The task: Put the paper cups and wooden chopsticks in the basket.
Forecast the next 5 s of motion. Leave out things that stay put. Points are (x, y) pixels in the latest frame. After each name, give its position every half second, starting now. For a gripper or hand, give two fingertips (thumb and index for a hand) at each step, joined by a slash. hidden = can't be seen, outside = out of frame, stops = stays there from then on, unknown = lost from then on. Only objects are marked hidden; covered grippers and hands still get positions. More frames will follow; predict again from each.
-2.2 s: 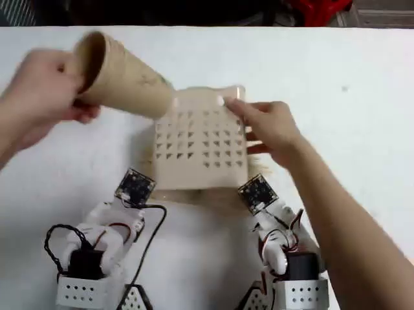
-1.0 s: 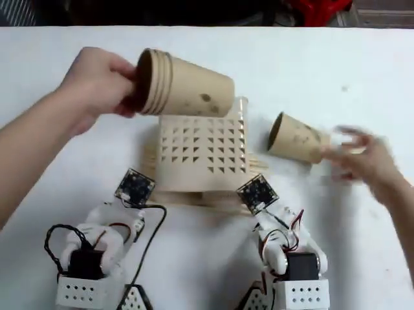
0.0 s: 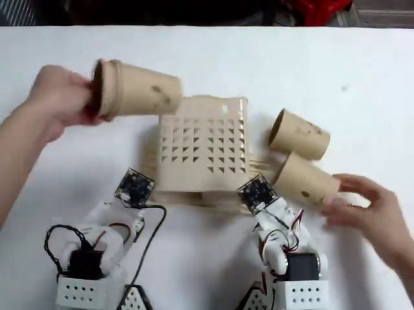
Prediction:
brown paper cup: (146, 90) (126, 119) (124, 121) (99, 118) (92, 120) (88, 122) stops
brown paper cup: (138, 90) (119, 119) (118, 121) (71, 116) (91, 139) (103, 155) (103, 162) (103, 167) stops
brown paper cup: (129, 89) (107, 119) (107, 120) (53, 114) (70, 141) (74, 158) (58, 163) (44, 167) stops
hand on the left: (102, 99)/(101, 86) (86, 129)/(84, 121) (88, 131)/(86, 123) (34, 124)/(34, 117) (52, 152)/(49, 144) (62, 169)/(59, 160) outside outside outside outside outside
hand on the right: (324, 209)/(333, 177) (335, 201)/(350, 169) (364, 223)/(368, 206) (361, 222)/(364, 207) (360, 223)/(364, 208) (359, 224)/(364, 208) outside outside outside outside outside

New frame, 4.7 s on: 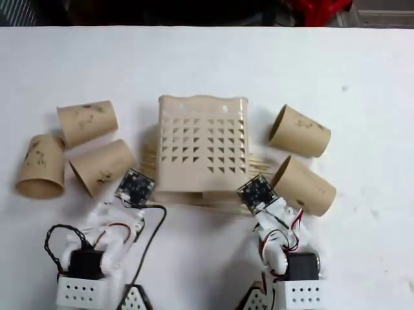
right gripper: (250, 192)/(256, 188) (250, 192)/(256, 188) (250, 192)/(256, 188) (250, 192)/(256, 188) (250, 192)/(256, 188) (250, 192)/(256, 188) (247, 193)/(253, 189) (242, 194)/(247, 189) (246, 191)/(252, 186) (255, 177)/(262, 173) (259, 162)/(266, 159)

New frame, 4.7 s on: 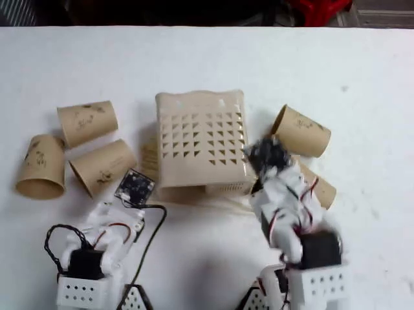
right gripper: (258, 170)/(265, 167) (260, 157)/(267, 154) (261, 144)/(269, 141) (261, 136)/(269, 133) (257, 135)/(266, 131) (246, 119)/(259, 113) (225, 82)/(245, 75) (225, 71)/(251, 65) (233, 71)/(262, 67) (235, 81)/(264, 80) (232, 98)/(260, 97)

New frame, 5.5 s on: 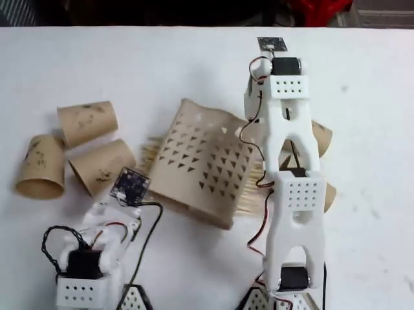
beige perforated plastic basket: (206, 163) (206, 163) (206, 163) (200, 162) (189, 161) stops
left gripper: (131, 186)/(136, 190) (131, 186)/(136, 190) (131, 186)/(136, 190) (131, 186)/(136, 190) (131, 186)/(136, 190) (131, 186)/(136, 190) (131, 186)/(136, 190) (131, 186)/(136, 190) (131, 186)/(136, 190) (123, 183)/(130, 187) (83, 168)/(100, 173)
right gripper: (253, 125)/(274, 125) (263, 99)/(291, 99) (259, 122)/(279, 123) (255, 136)/(265, 137) (246, 146)/(255, 148) (247, 146)/(256, 148) (252, 137)/(262, 138) (238, 99)/(268, 104) (232, 91)/(262, 96) (233, 105)/(260, 104) (234, 117)/(260, 111)

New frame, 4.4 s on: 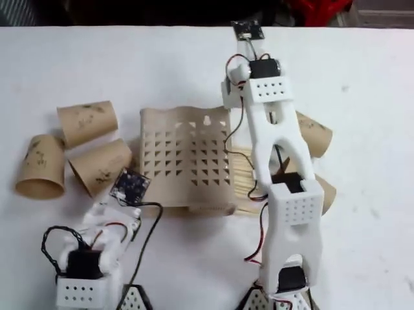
beige perforated plastic basket: (187, 161) (187, 161) (187, 161) (187, 161) (187, 161) (193, 170) (199, 180) (202, 183) (200, 186) (196, 189) (202, 185)
left gripper: (131, 186)/(136, 190) (91, 171)/(106, 176) (52, 156)/(76, 162) (69, 74)/(96, 81) (84, 57)/(114, 66) (110, 79)/(142, 85) (136, 101)/(170, 105) (143, 124)/(175, 127) (149, 131)/(171, 133) (149, 135)/(156, 137) (139, 134)/(161, 137)
right gripper: (233, 103)/(260, 102) (234, 114)/(260, 109) (235, 126)/(259, 117) (211, 167)/(243, 149) (199, 173)/(228, 155) (204, 188)/(228, 171) (210, 203)/(229, 187) (211, 218)/(218, 203) (208, 221)/(210, 208) stops

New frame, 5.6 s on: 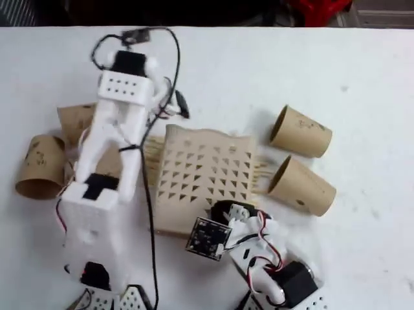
beige perforated plastic basket: (204, 183) (199, 189) (198, 188) (200, 187) (202, 186) (202, 185) (205, 182) (197, 187) (179, 208) (173, 209) (173, 209)
left gripper: (153, 118)/(188, 118) (152, 138)/(161, 139) (147, 136)/(155, 138) (147, 136)/(164, 137) (134, 126)/(164, 121) (150, 136)/(173, 136) (149, 132)/(163, 133) (142, 152)/(151, 154) (121, 155)/(149, 159) (131, 145)/(168, 154) (133, 145)/(169, 154)
right gripper: (209, 220)/(213, 207) (209, 220)/(213, 207) (210, 220)/(213, 206) (210, 219)/(214, 206) (211, 219)/(214, 205) (212, 218)/(215, 205) (216, 215)/(221, 201) (239, 201)/(253, 183) (245, 200)/(261, 187) (235, 207)/(251, 191) (229, 209)/(244, 188)

